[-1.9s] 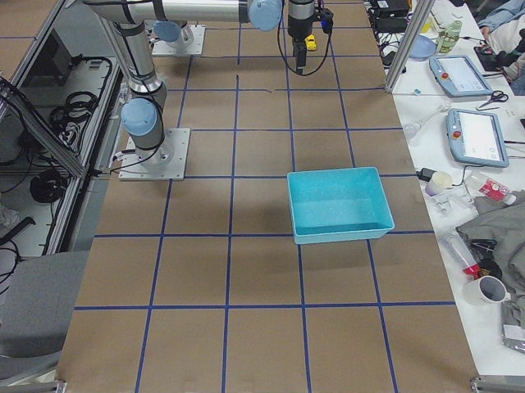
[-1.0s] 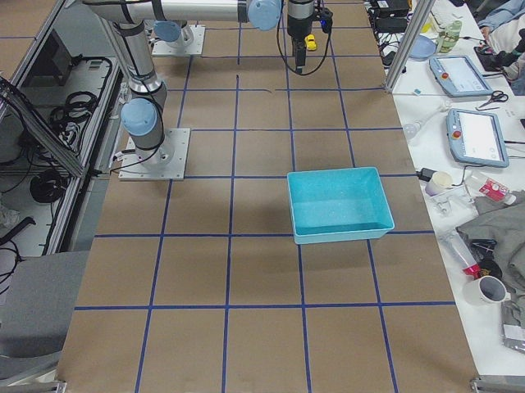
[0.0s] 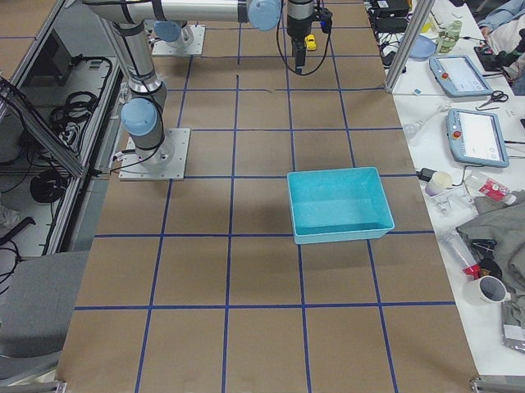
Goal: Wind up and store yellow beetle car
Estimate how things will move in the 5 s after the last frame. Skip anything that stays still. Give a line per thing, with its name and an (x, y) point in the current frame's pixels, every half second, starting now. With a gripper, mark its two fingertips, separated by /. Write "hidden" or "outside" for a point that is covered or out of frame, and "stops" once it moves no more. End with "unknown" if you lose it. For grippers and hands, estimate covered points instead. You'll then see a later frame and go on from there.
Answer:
robot's left gripper: outside outside outside outside outside outside outside outside outside/(300, 1) (293, 8)/(307, 16) (299, 21)/(315, 25)

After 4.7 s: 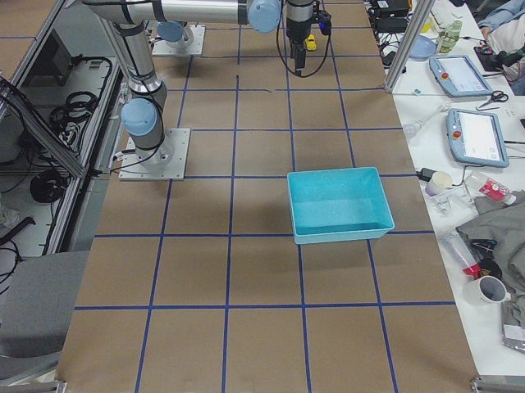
yellow beetle toy car: (311, 43) (311, 43) (311, 43) (311, 42) (312, 41) (312, 39) (311, 46) (309, 53) (309, 52) (309, 50) (308, 47)
robot's left gripper: (294, 15)/(309, 21) (302, 25)/(319, 28) (306, 34)/(323, 36) (305, 39)/(321, 40) (306, 41)/(319, 41) (310, 40)/(318, 40) (310, 47)/(319, 47) (306, 56)/(314, 56) (305, 56)/(313, 56) (306, 51)/(314, 52) (305, 48)/(313, 49)

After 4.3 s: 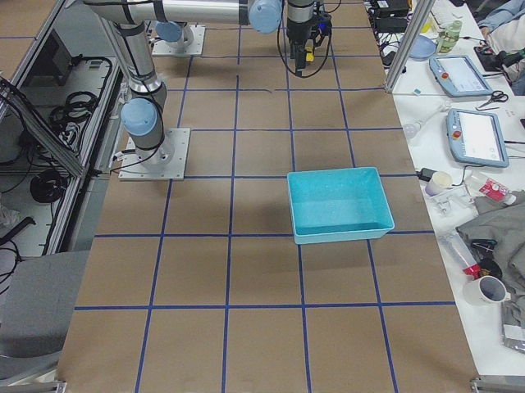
robot's left gripper: (306, 53)/(314, 54) (306, 49)/(314, 50) (305, 45)/(313, 46) (305, 39)/(313, 40) (304, 36)/(312, 36) (304, 31)/(311, 32) (303, 26)/(310, 27) (302, 23)/(309, 24) (300, 21)/(308, 22) (298, 17)/(312, 17) (300, 13)/(315, 13)

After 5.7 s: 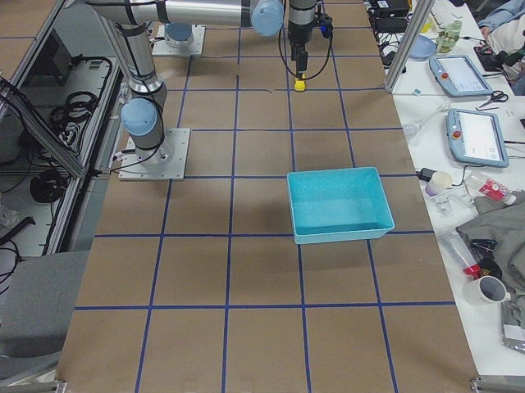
yellow beetle toy car: (299, 83) (299, 90) (299, 98) (299, 104) (299, 104) (299, 104) (299, 104) (299, 104) (299, 104) (300, 104) (306, 103)
robot's left gripper: (301, 6)/(317, 9) outside outside outside outside outside stops
robot's right gripper: (295, 62)/(299, 77) (296, 63)/(300, 78) (296, 64)/(301, 80) (296, 70)/(309, 84) (296, 80)/(315, 91) (294, 83)/(314, 89) (288, 89)/(307, 93) (288, 95)/(307, 98) (289, 98)/(308, 99) (293, 101)/(306, 102) (301, 98)/(311, 99)

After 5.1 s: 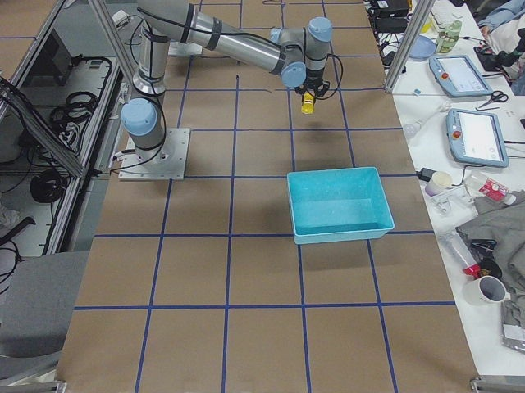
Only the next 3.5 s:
yellow beetle toy car: (308, 102) (319, 138) (331, 174) (329, 186) (328, 197) (327, 207) stops
robot's right gripper: (304, 101)/(315, 103) (319, 125)/(331, 127) (323, 170)/(336, 172) (323, 196)/(335, 196) (321, 199)/(332, 198) (321, 196)/(342, 194) (324, 148)/(350, 153) (321, 91)/(342, 99)

